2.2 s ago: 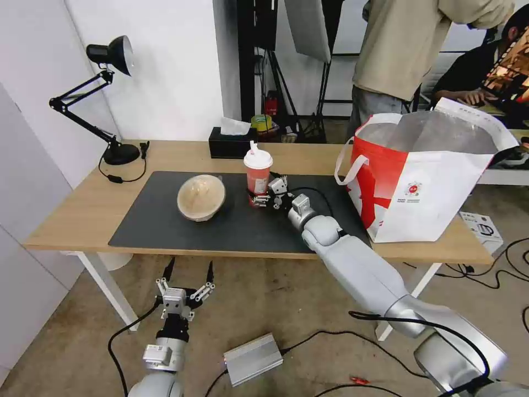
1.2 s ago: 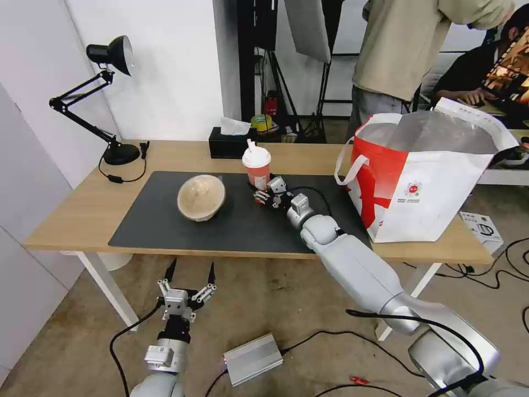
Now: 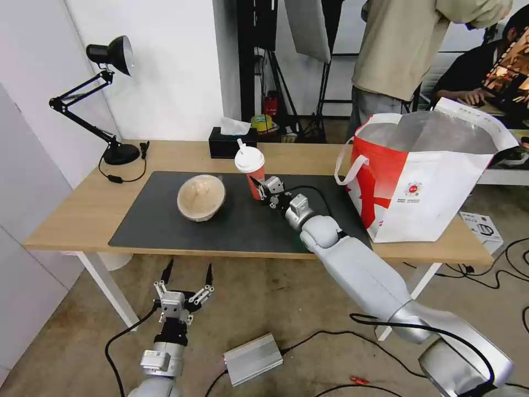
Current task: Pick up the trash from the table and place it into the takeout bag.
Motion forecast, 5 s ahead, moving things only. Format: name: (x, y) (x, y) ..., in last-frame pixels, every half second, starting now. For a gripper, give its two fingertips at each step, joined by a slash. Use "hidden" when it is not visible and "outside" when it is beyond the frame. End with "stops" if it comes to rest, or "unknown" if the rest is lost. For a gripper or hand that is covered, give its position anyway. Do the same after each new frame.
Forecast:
red paper cup with white lid and straw: (252, 171) (265, 152) (279, 129) (304, 90) (346, 58) (387, 43) (408, 52) (419, 75) (428, 94) (430, 100) (427, 102)
robot's left gripper: (171, 262)/(211, 266) (164, 262)/(206, 265) (160, 256)/(203, 261) (160, 254)/(204, 259) (163, 252)/(208, 258) (165, 252)/(209, 259) (165, 252)/(209, 259) (165, 253)/(210, 260) (164, 249)/(209, 256) stops
robot's right gripper: (253, 175)/(252, 176) (260, 158)/(259, 159) (273, 137)/(271, 138) (297, 97)/(295, 98) (340, 63)/(338, 65) (379, 50)/(377, 52) (402, 66)/(400, 68) (414, 89)/(413, 90) (428, 106)/(427, 107) (439, 106)/(438, 108) (432, 109)/(431, 110)

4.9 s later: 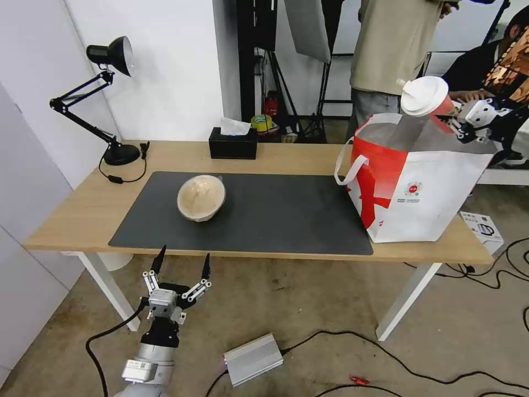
red paper cup with white lid and straw: (430, 102) (421, 107) (415, 115) (412, 124) (408, 136) hidden hidden hidden hidden hidden hidden
robot's right gripper: (434, 109)/(433, 110) (423, 114)/(422, 115) (419, 119)/(418, 120) (422, 127)/(421, 129) (425, 121)/(416, 137) (432, 112)/(415, 142) (434, 102)/(414, 139) (439, 87)/(417, 127) (443, 81)/(414, 124) (441, 56)/(396, 95) (435, 59)/(384, 90)

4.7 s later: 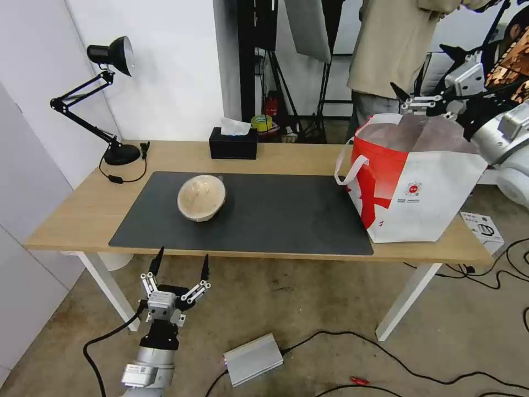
robot's left gripper: (162, 250)/(208, 257) (162, 247)/(207, 253) (161, 247)/(206, 253) (163, 245)/(208, 252) (163, 245)/(208, 251) (164, 243)/(209, 250) (165, 242)/(210, 248) (165, 241)/(209, 248) (164, 241)/(209, 248) (167, 234)/(211, 242) (167, 216)/(210, 228)
robot's right gripper: (443, 45)/(393, 82) (425, 81)/(377, 108) (425, 124)/(377, 145) (416, 168)/(370, 184) (415, 197)/(370, 211) (419, 222)/(373, 234) (420, 237)/(375, 247) (416, 242)/(372, 253) stops

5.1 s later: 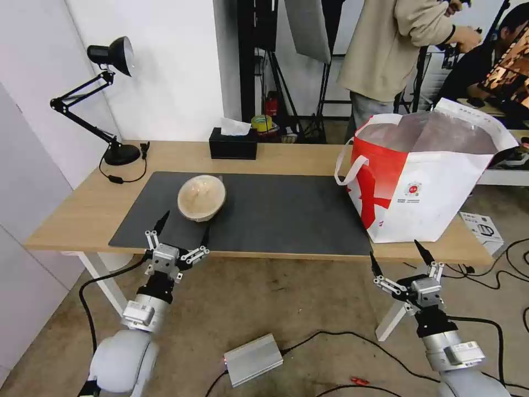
robot's left gripper: (167, 214)/(209, 227) (172, 202)/(211, 220) (190, 194)/(224, 216) (197, 193)/(227, 217) (191, 187)/(218, 213) (194, 188)/(219, 213) (195, 191)/(218, 215) (198, 192)/(220, 216) (199, 194)/(221, 219) (196, 197)/(218, 221) (194, 198)/(216, 222)

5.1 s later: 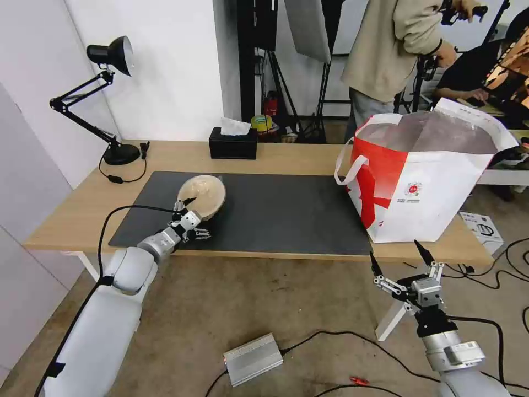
beige paper bowl: (201, 198) (201, 198) (200, 197) (196, 194) (194, 193) (194, 193) (193, 192) (190, 186) (194, 175) (207, 156) (224, 132)
robot's left gripper: (193, 198)/(215, 222) (191, 197)/(212, 221) (196, 195)/(212, 213) (203, 202)/(207, 207) (205, 204)/(206, 204) (206, 203)/(207, 204) (208, 200)/(208, 201) (203, 194)/(203, 194) (205, 186)/(205, 187) (221, 171)/(221, 171) (238, 145)/(238, 145)

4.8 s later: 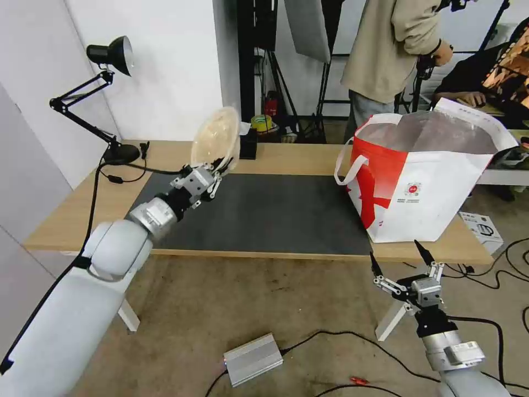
beige paper bowl: (217, 142) (238, 118) (273, 103) (309, 90) (331, 83) (353, 75) (380, 63) (392, 65) (393, 81) (392, 98) (386, 105)
robot's left gripper: (230, 157)/(231, 157) (251, 132)/(251, 132) (288, 117)/(288, 117) (326, 105)/(326, 106) (346, 100)/(347, 101) (363, 94)/(363, 95) (389, 81)/(389, 82) (400, 87)/(400, 88) (394, 109)/(394, 110) (389, 123)/(389, 123) (383, 130)/(383, 130)

